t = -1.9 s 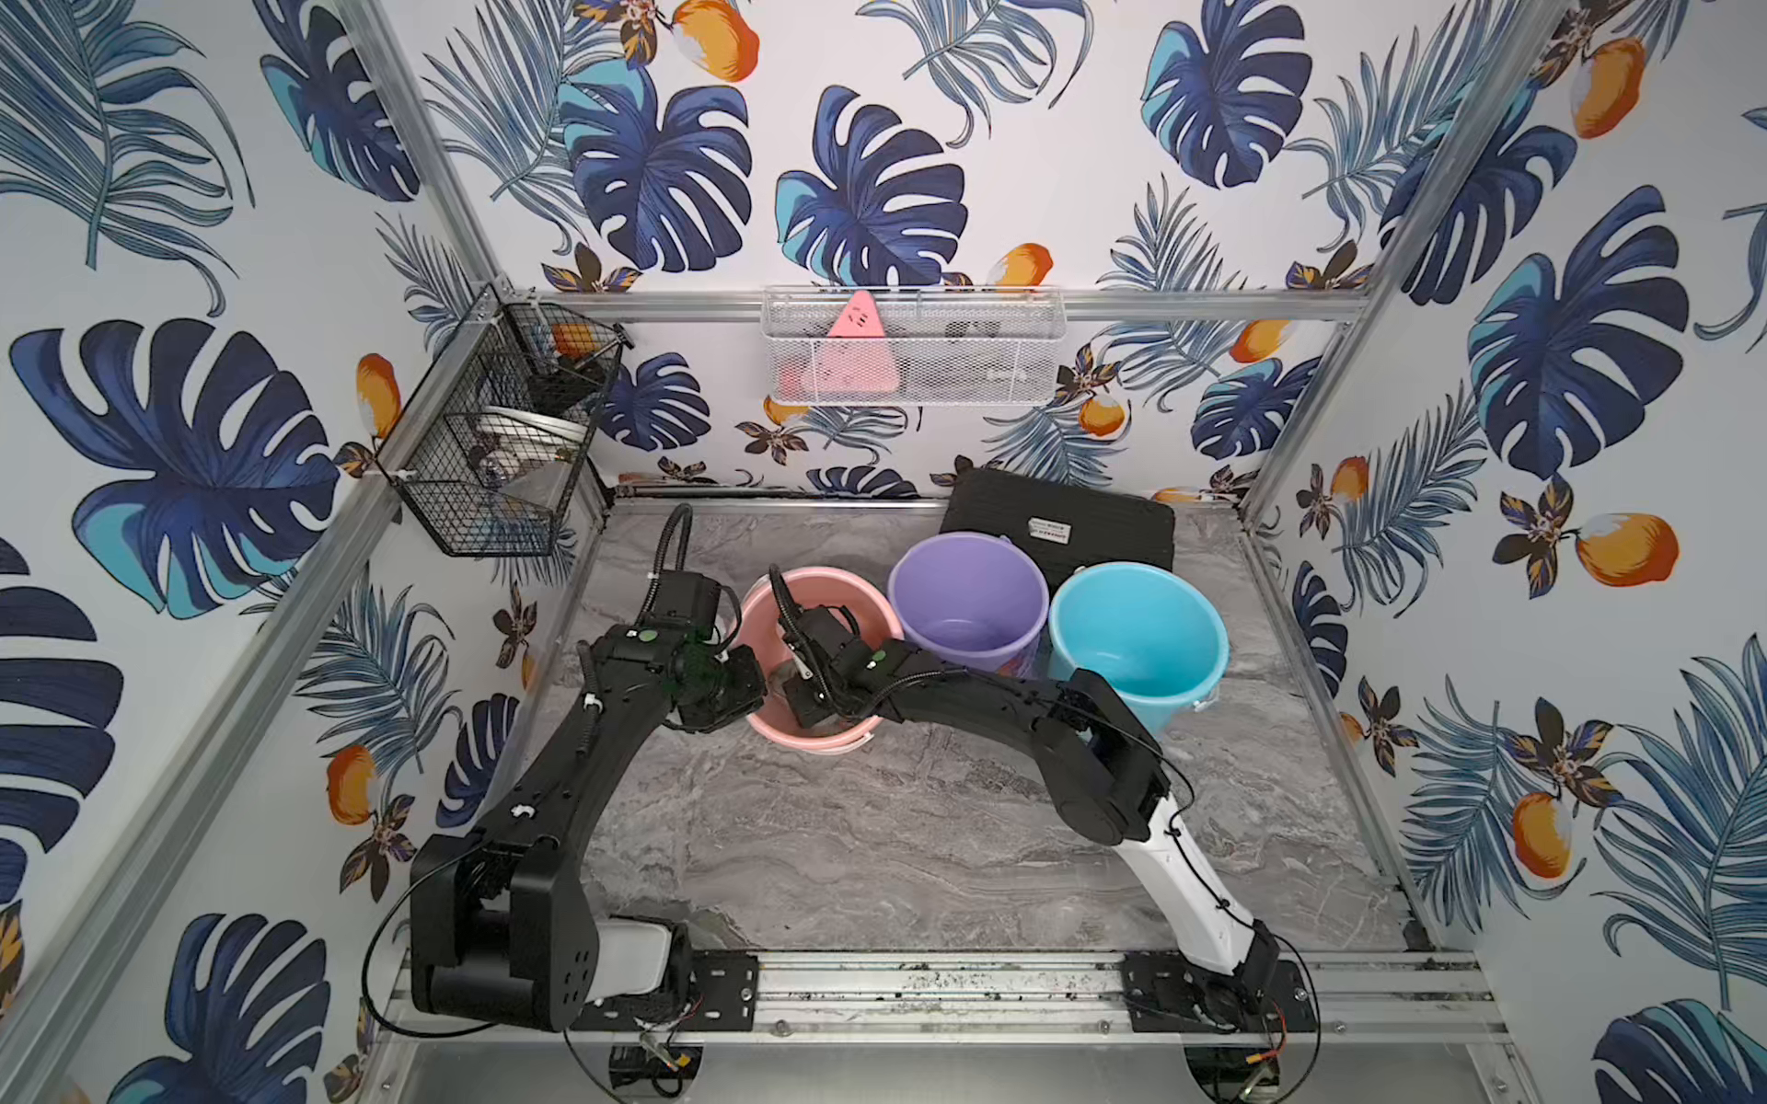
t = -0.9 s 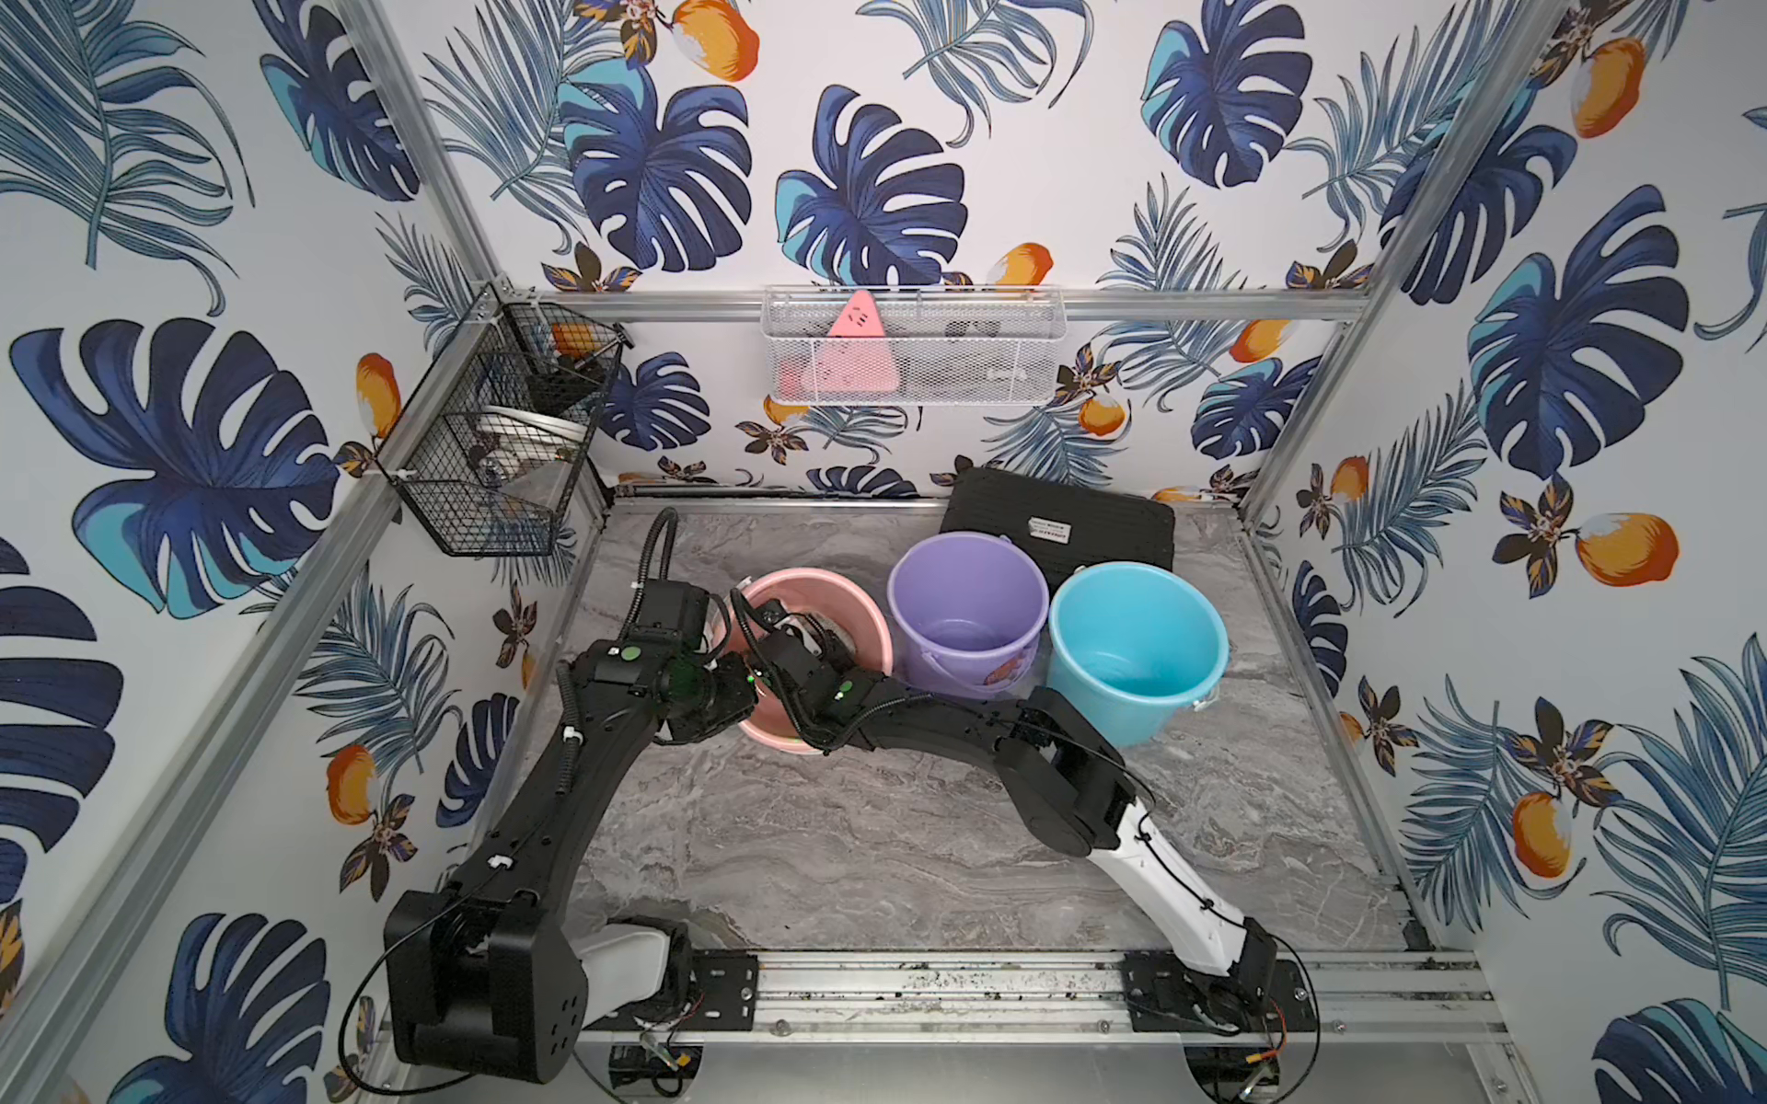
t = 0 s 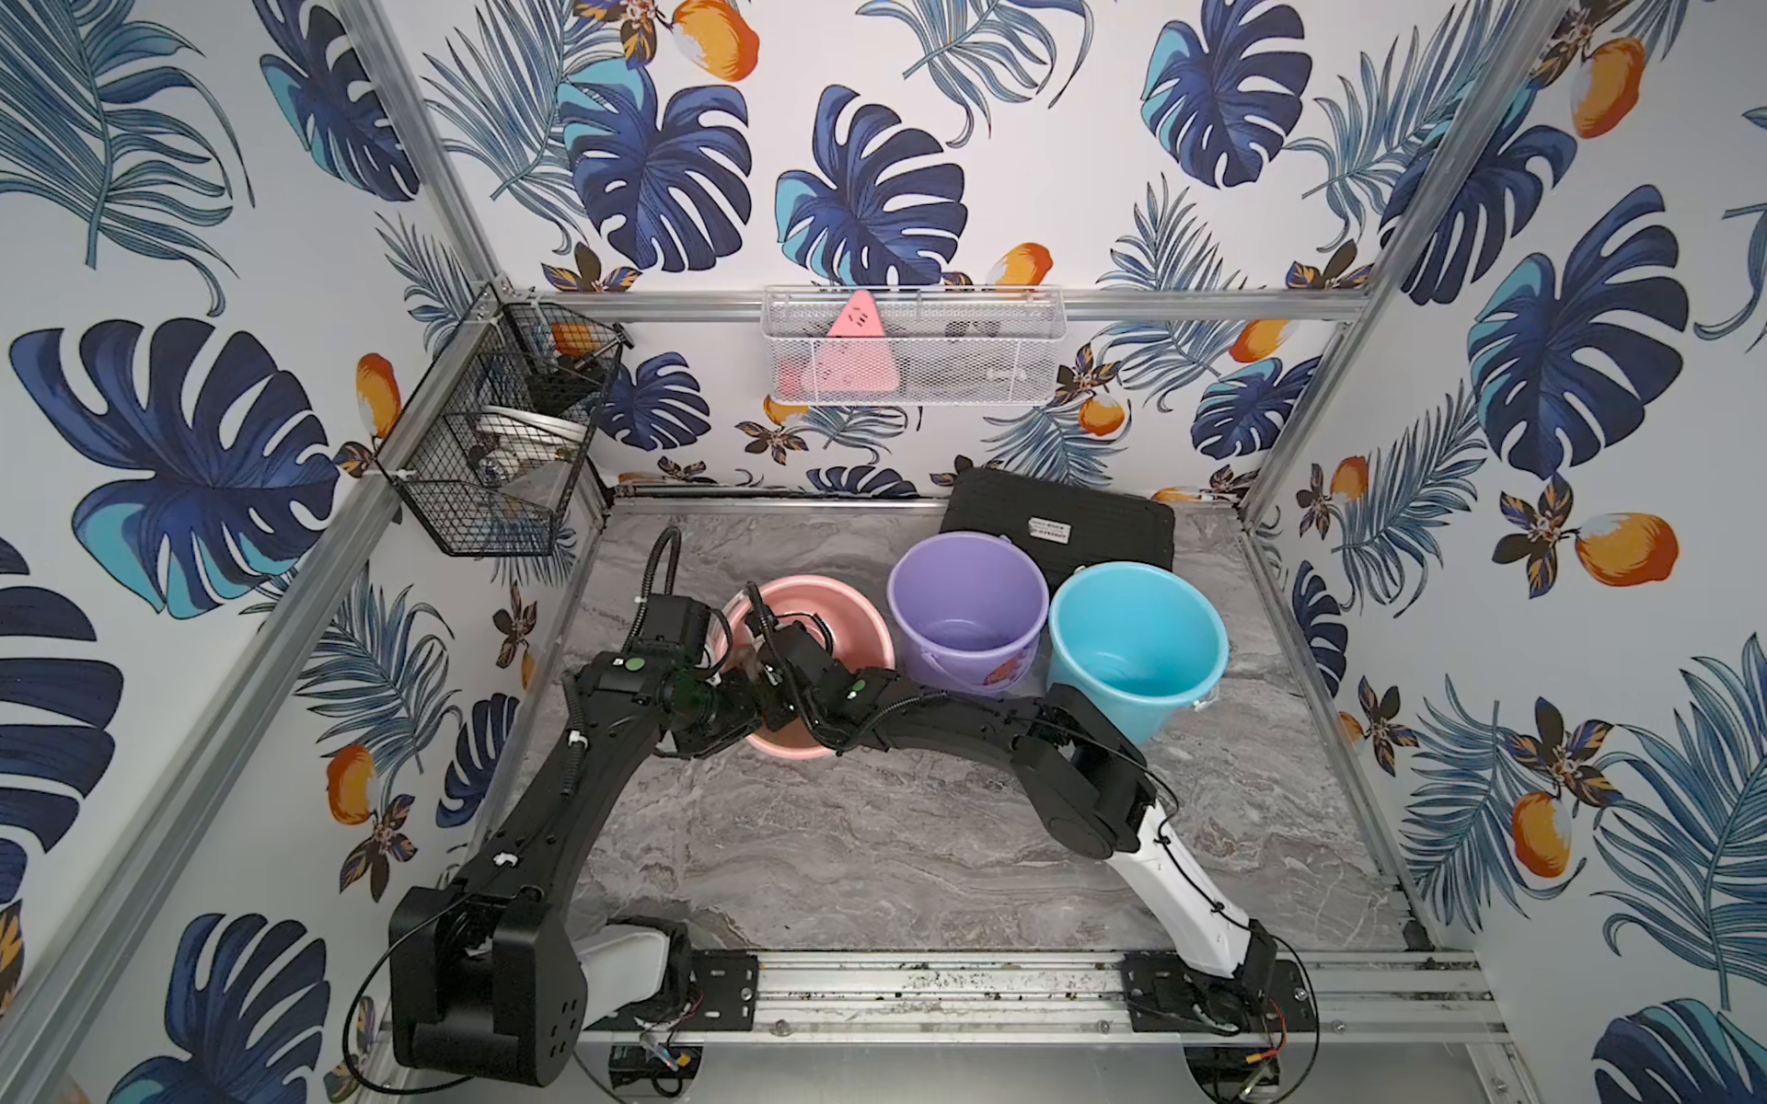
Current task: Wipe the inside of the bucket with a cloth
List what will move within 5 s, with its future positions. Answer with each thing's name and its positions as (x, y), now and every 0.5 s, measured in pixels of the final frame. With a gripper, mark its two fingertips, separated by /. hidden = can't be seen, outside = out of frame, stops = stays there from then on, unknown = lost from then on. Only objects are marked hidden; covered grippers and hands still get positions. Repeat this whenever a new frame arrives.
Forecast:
pale green cloth: hidden hidden hidden hidden (814, 682) (801, 684) hidden (795, 618) (792, 621) (803, 635) (805, 631)
robot's left gripper: (754, 728)/(763, 723) (756, 714)/(764, 709) (746, 705)/(755, 700) (746, 690)/(755, 685) stops
robot's right gripper: (757, 681)/(760, 680) (755, 681)/(758, 679) (763, 599)/(766, 597) (832, 586)/(835, 585) (838, 653)/(841, 652) (827, 664)/(830, 663) (837, 622)/(840, 621) (785, 621)/(788, 619) (813, 583)/(815, 582) (847, 612)/(849, 610) (789, 683)/(791, 681)

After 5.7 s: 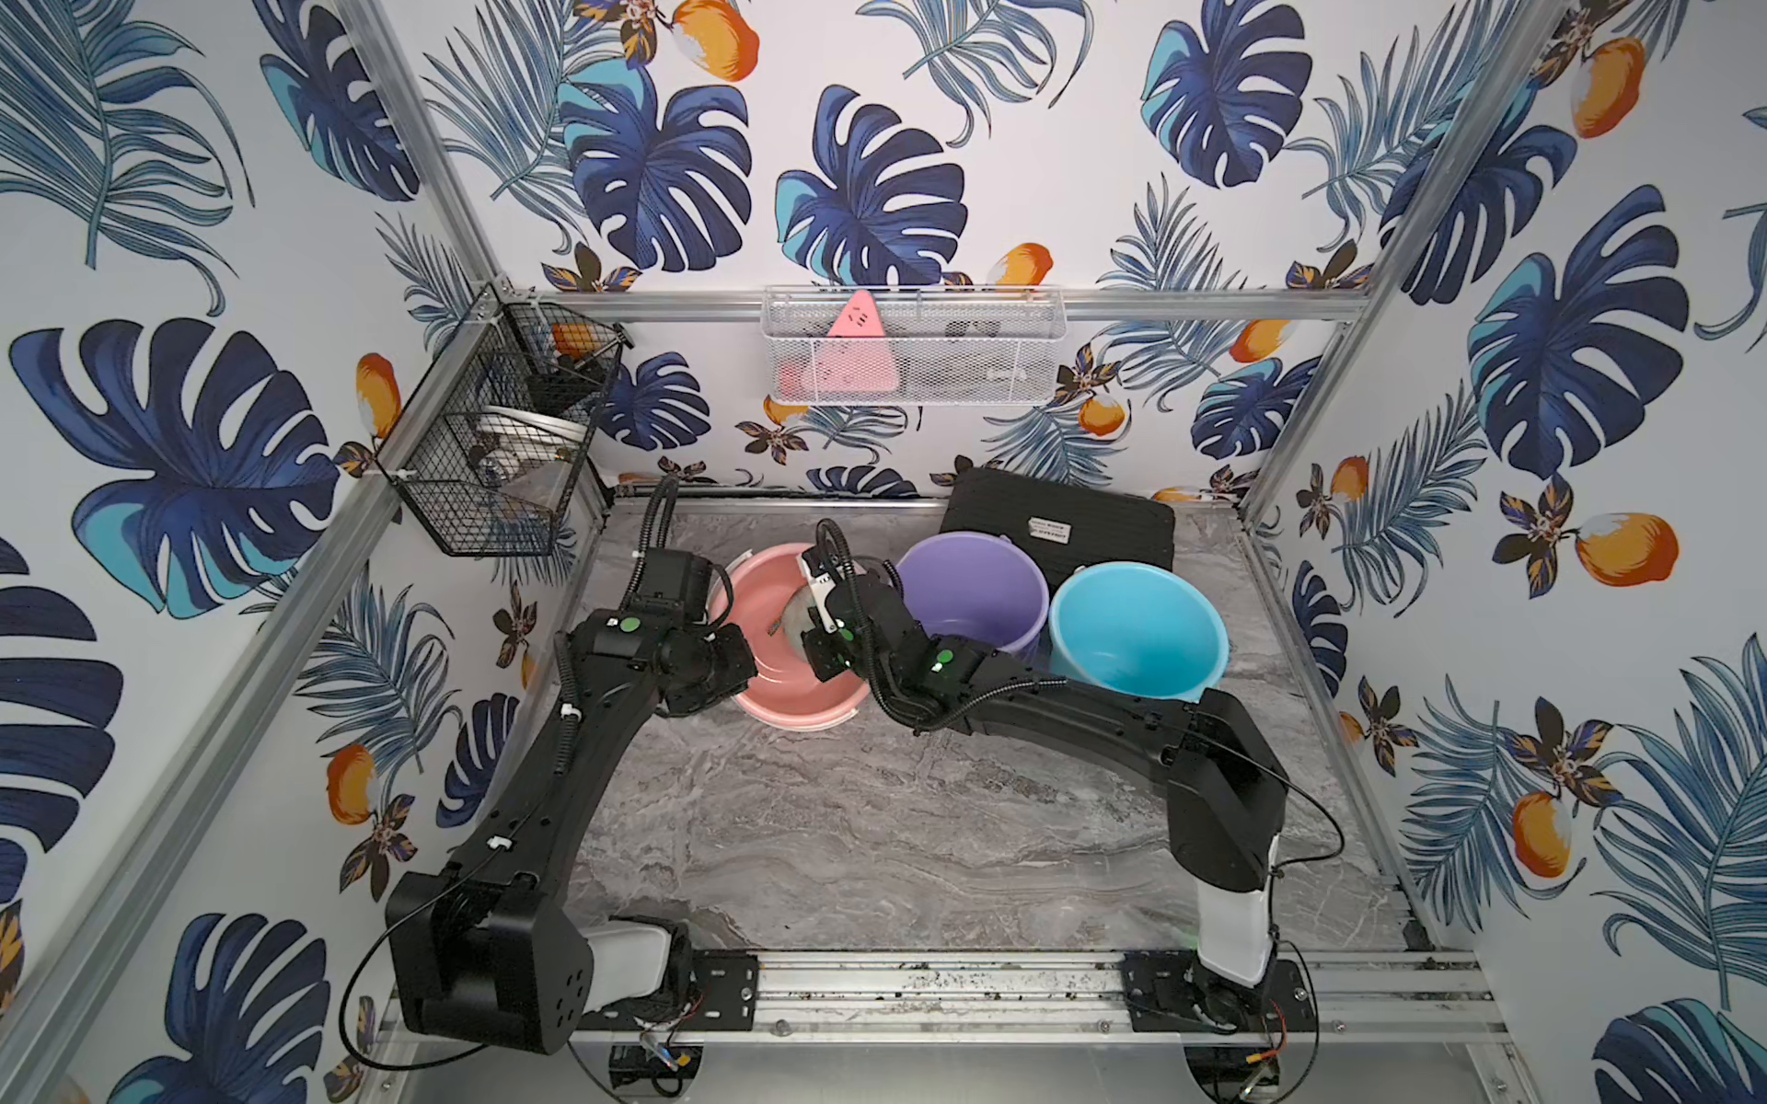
pale green cloth: (806, 627) hidden hidden (773, 722) (826, 828) hidden hidden hidden (826, 673) (790, 669) (784, 620)
robot's right gripper: (810, 613)/(813, 611) (841, 595)/(843, 593) (837, 654)/(840, 653) (772, 723)/(775, 721) (825, 810)/(828, 808) (856, 640)/(860, 638) (800, 601)/(802, 599) (860, 572)/(863, 571) (861, 649)/(864, 648) (814, 643)/(817, 642) (768, 590)/(771, 588)

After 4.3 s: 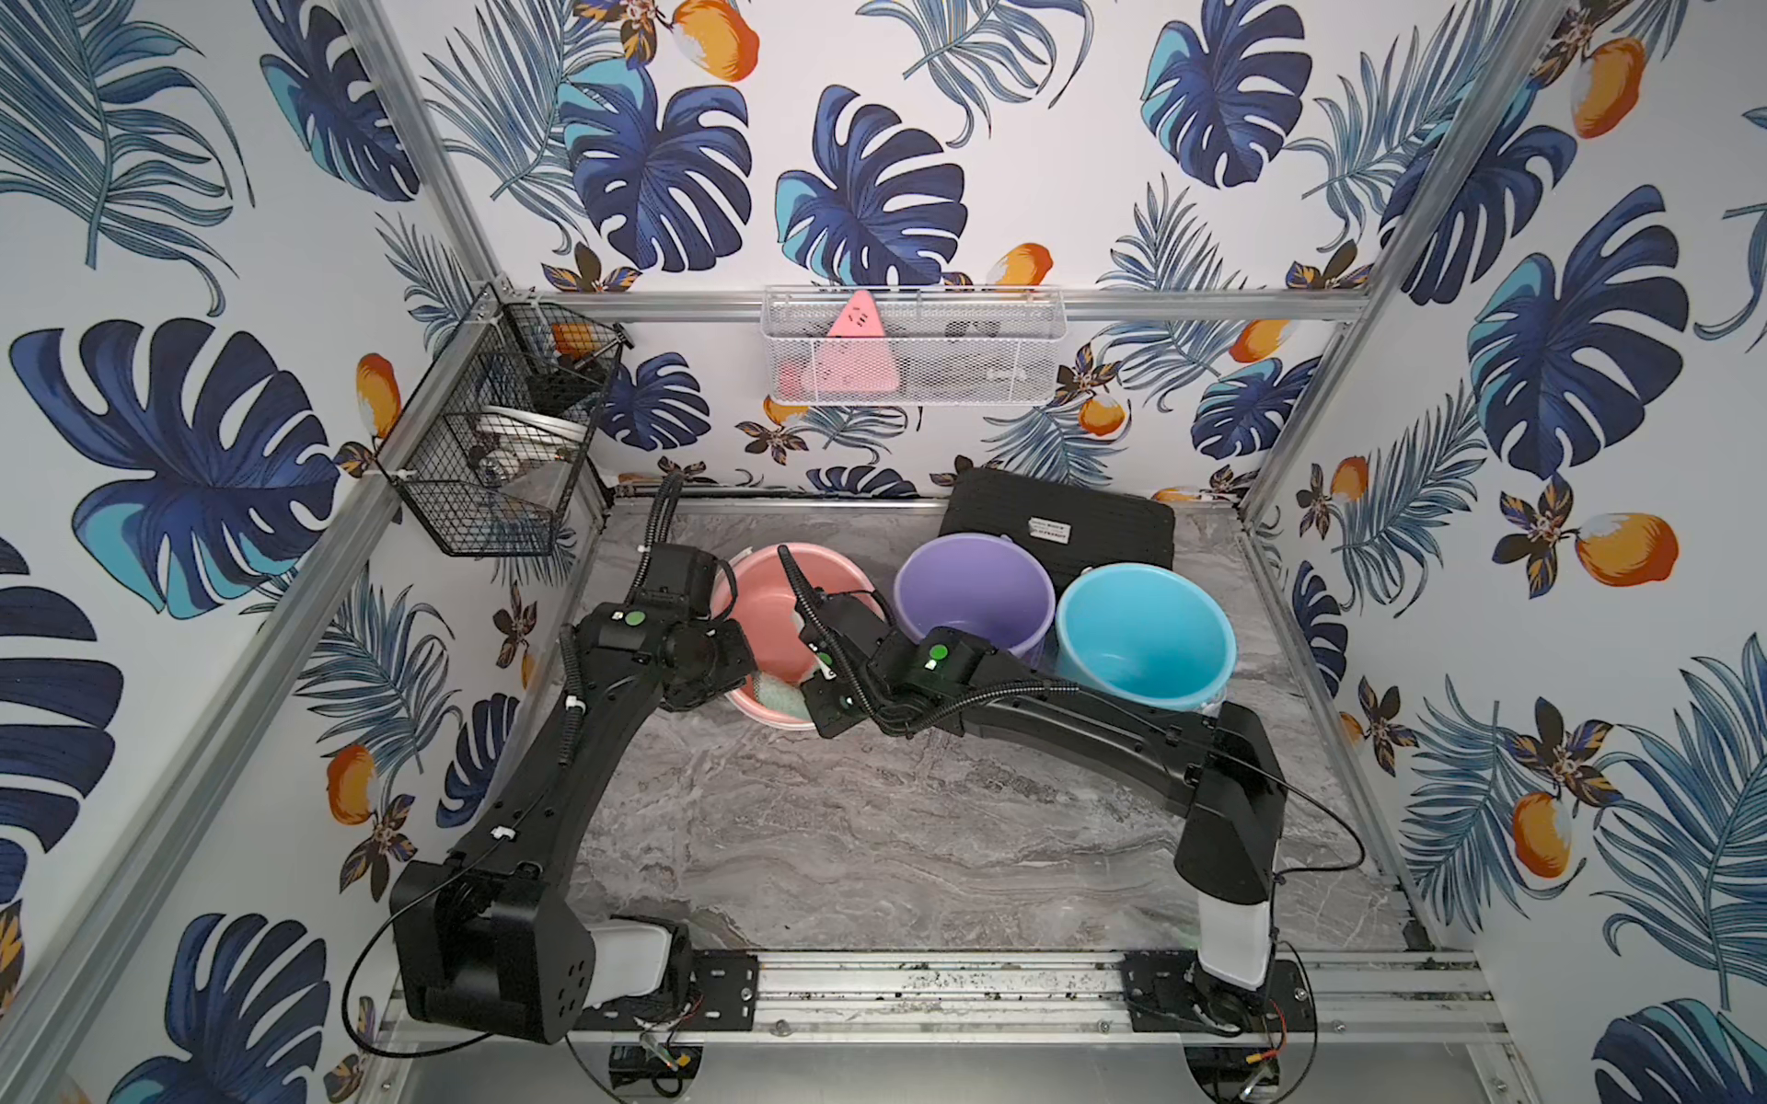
pale green cloth: (790, 696) (790, 629) (776, 607) (809, 623) (816, 654) (814, 671) (801, 705) (876, 775) (1052, 760) (1120, 767) (1129, 777)
robot's right gripper: (818, 692)/(820, 691) (793, 600)/(796, 599) (783, 561)/(786, 559) (847, 563)/(850, 561) (853, 610)/(856, 608) (847, 630)/(850, 628) (821, 691)/(824, 689) (895, 756)/(898, 754) (1065, 729)/(1068, 729) (1140, 743)/(1144, 744) (1164, 752)/(1168, 753)

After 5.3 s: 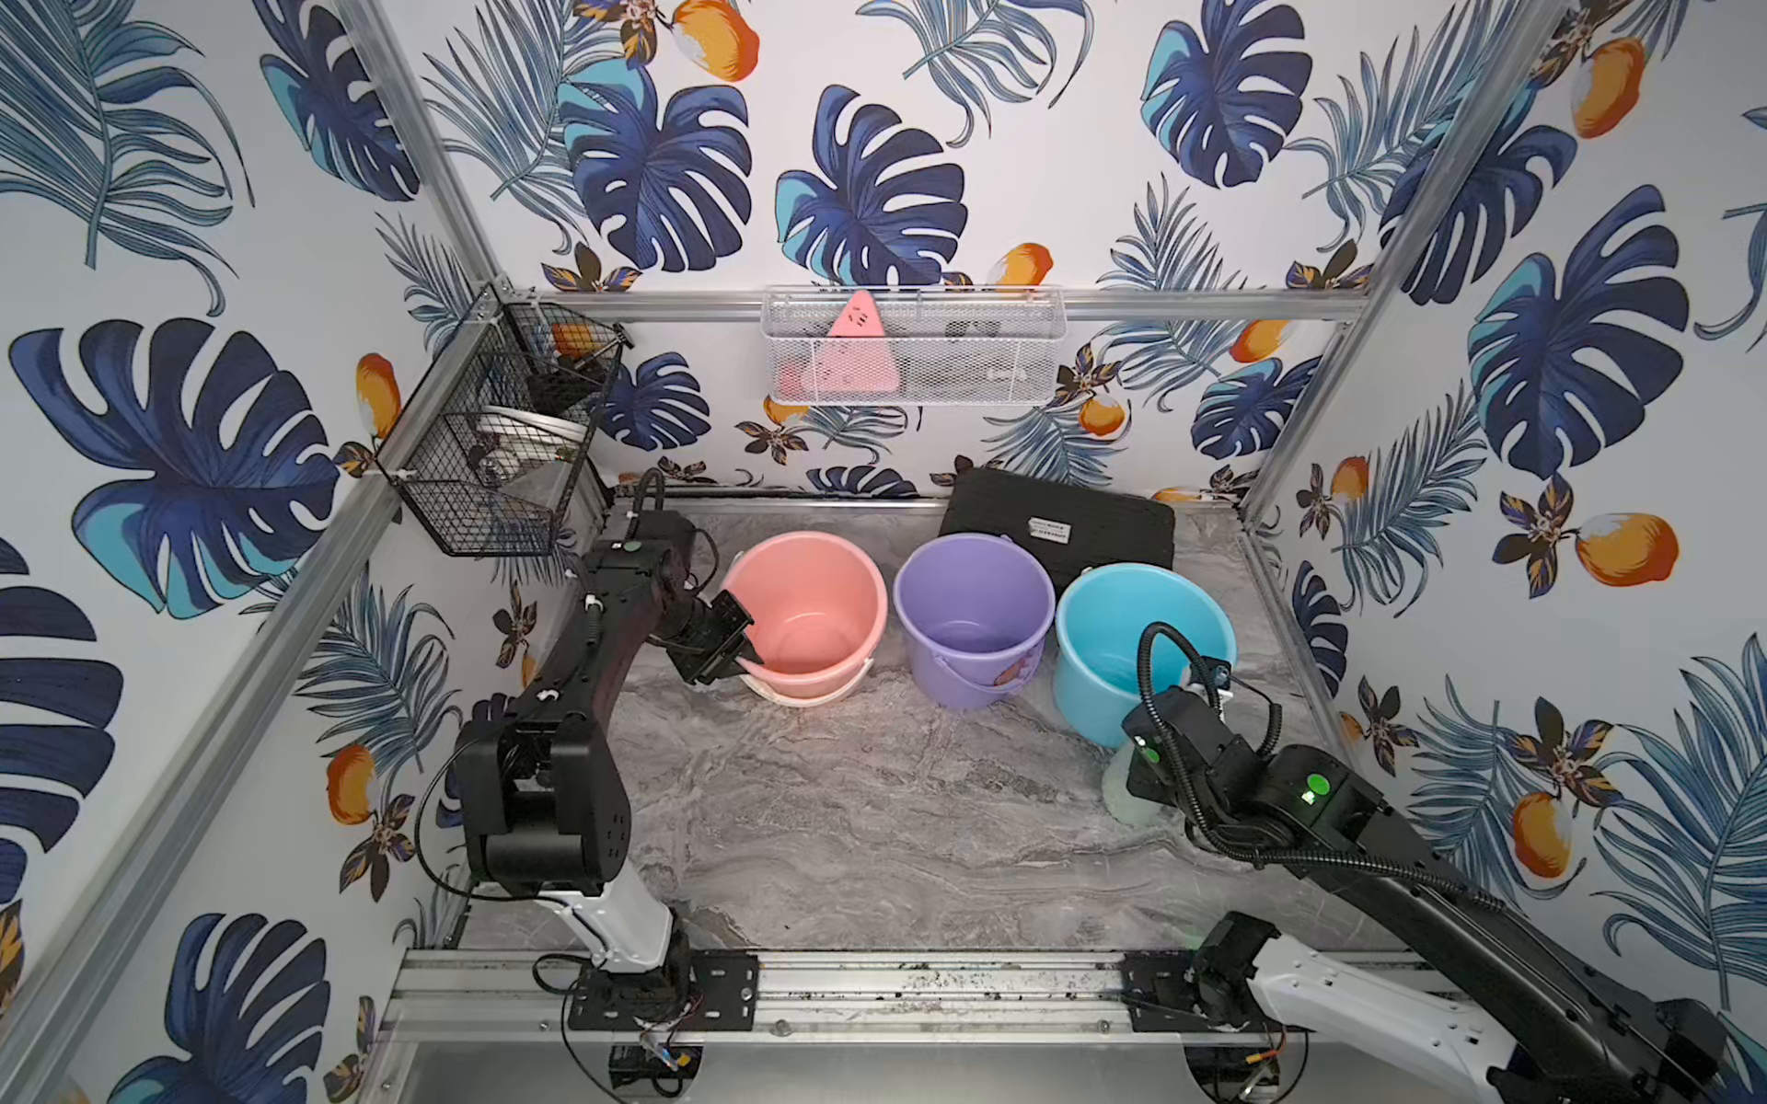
pale green cloth: (1135, 784) (1142, 781) (1157, 779) (1172, 777) (1195, 783) (1216, 792) (1223, 796) (1226, 798) (1221, 798) stops
robot's left gripper: (754, 666)/(761, 659) (755, 670)/(786, 638) (769, 650)/(808, 607) (770, 674)/(808, 633) (754, 673)/(801, 624) (726, 650)/(776, 602) (679, 654)/(709, 596) (636, 695)/(660, 635) (614, 693)/(657, 644) (639, 662)/(704, 642) (688, 640)/(755, 640)
robot's right gripper: (1156, 752)/(1160, 753) (1159, 754)/(1163, 755) (1187, 756)/(1190, 758) (1192, 757)/(1195, 759) (1198, 752)/(1220, 774) (1191, 719)/(1247, 776) (1221, 698)/(1278, 758) (1240, 693)/(1296, 754) (1230, 693)/(1291, 745) (1212, 693)/(1274, 736) (1194, 692)/(1254, 727)

